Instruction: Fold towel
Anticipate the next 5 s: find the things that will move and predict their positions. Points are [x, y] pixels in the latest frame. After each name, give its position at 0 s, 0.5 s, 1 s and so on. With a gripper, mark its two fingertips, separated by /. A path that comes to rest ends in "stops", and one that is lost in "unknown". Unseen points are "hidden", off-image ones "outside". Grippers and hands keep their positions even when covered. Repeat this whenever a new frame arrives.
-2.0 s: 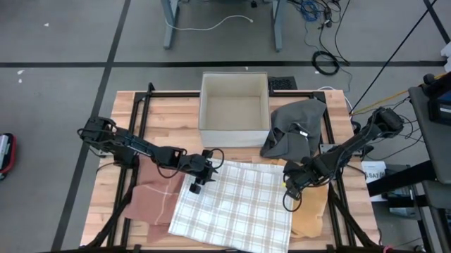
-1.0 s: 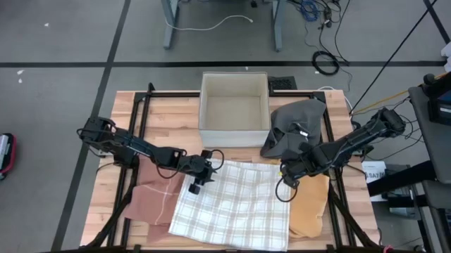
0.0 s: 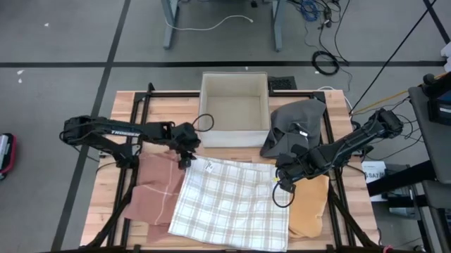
robot's left gripper: [196, 152]/[196, 159] [191, 158]/[192, 163] [196, 157]/[197, 161] [198, 155]/[198, 156] [189, 155]/[189, 155] [189, 152]/[189, 152] [193, 151]/[193, 152] [190, 145]/[191, 152] [198, 151]/[197, 160] [210, 191]/[204, 202] [220, 205]/[215, 215]
robot's right gripper: [283, 171]/[283, 171] [283, 171]/[283, 171] [283, 171]/[283, 171] [282, 171]/[282, 171] [284, 170]/[284, 170] [291, 166]/[291, 166] [294, 164]/[294, 164] [292, 165]/[295, 159] [290, 168]/[293, 162] [273, 196]/[273, 189] [267, 214]/[265, 206]

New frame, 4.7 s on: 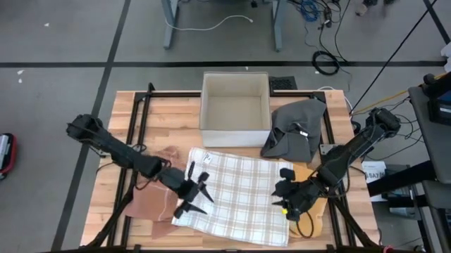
robot's left gripper: [215, 203]/[207, 213] [219, 206]/[214, 216] [215, 206]/[211, 217] [220, 224]/[214, 235] [214, 229]/[207, 240] [213, 229]/[206, 240] [218, 222]/[213, 233] [205, 227]/[198, 237] [188, 217]/[182, 227] [185, 225]/[178, 234] [187, 222]/[181, 231]
robot's right gripper: [272, 204]/[272, 196] [259, 219]/[257, 211] [245, 222]/[244, 214] [249, 237]/[247, 230] [247, 242]/[243, 234] [255, 252]/[252, 245] outside/[264, 245] outside/[269, 248] [279, 249]/[277, 242] [278, 245]/[277, 238] [277, 244]/[276, 236]

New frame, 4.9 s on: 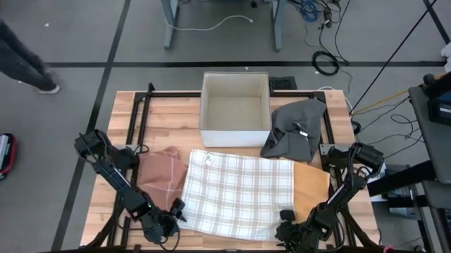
white plaid towel: [237, 196] [237, 196] [237, 196] [237, 197] [238, 197] [238, 197] [238, 199] [239, 193] [240, 183] [238, 177] [238, 175]
robot's left gripper: [186, 222]/[180, 232] [189, 222]/[186, 226] [185, 226]/[185, 227] [185, 230]/[185, 230] [185, 228]/[185, 229] [185, 229]/[185, 229] [187, 232]/[187, 232] [185, 215]/[185, 215] [192, 182]/[192, 182] [192, 157]/[192, 157] [194, 150]/[194, 150]
robot's right gripper: [277, 244]/[276, 236] [279, 245]/[278, 237] [280, 240]/[280, 239] [281, 242]/[281, 241] [287, 251]/[284, 242] [287, 242]/[286, 239] [287, 246]/[287, 246] [293, 233]/[293, 233] [295, 194]/[295, 194] [285, 175]/[285, 175] [281, 161]/[281, 161]

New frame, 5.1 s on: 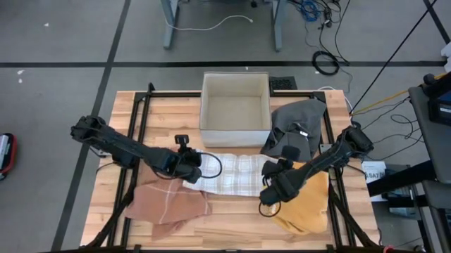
robot's left gripper: [195, 149]/[195, 150] [192, 141]/[193, 147] [198, 145]/[199, 152] [210, 174]/[208, 181] [237, 176]/[236, 184] [245, 176]/[244, 184] [244, 174]/[243, 182] [243, 174]/[242, 181] [242, 175]/[241, 182] [241, 184]/[239, 191] [241, 183]/[239, 191]
robot's right gripper: [281, 161]/[281, 161] [287, 162]/[290, 156] [277, 174]/[280, 168] [279, 198]/[280, 191] [290, 201]/[291, 195] [289, 201]/[289, 195] [289, 198]/[289, 198] [285, 195]/[285, 195] [271, 202]/[271, 199] [259, 202]/[259, 196] [256, 193]/[256, 188]

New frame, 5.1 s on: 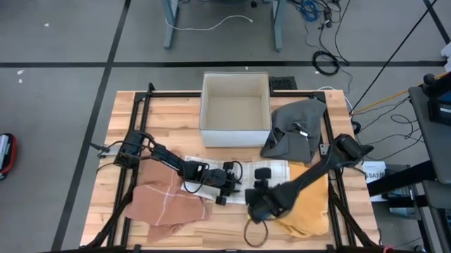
white plaid towel: [236, 181] [236, 181] [236, 181] [236, 181] [236, 181] [236, 181] [236, 181] [236, 181] [236, 180] [232, 180] [226, 180]
robot's left gripper: [240, 183]/[239, 191] [240, 184]/[239, 191] [240, 184]/[239, 191] [241, 183]/[239, 191] [247, 185]/[245, 193] [250, 172]/[249, 180] stops
robot's right gripper: [254, 190]/[254, 185] [256, 187]/[256, 183] [251, 172]/[251, 168] [251, 172]/[251, 168] [265, 181]/[267, 177] [281, 205]/[284, 199] [288, 206]/[294, 198] [285, 201]/[289, 195] [280, 193]/[280, 193] [242, 185]/[242, 185] [235, 199]/[234, 189]

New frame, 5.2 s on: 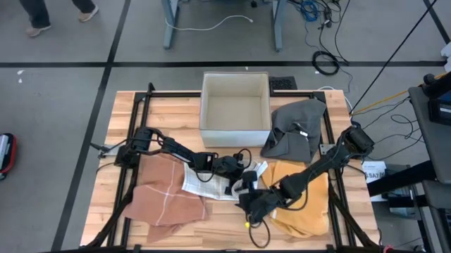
robot's left gripper: [250, 175]/[248, 182] [249, 175]/[248, 182] [249, 174]/[248, 182] [249, 174]/[248, 182] [249, 174]/[248, 182] [249, 175]/[247, 182] [249, 175]/[247, 182] [249, 175]/[247, 182] [248, 175]/[247, 182] [232, 171]/[230, 178] [221, 172]/[220, 179]
robot's right gripper: [236, 204]/[234, 192] [250, 207]/[250, 196] [266, 209]/[268, 198] [274, 206]/[278, 197] [278, 188]/[284, 181] [272, 182]/[278, 176] [265, 183]/[270, 176] [265, 187]/[266, 180] [265, 179]/[265, 179] [258, 176]/[258, 176] [238, 172]/[238, 172]

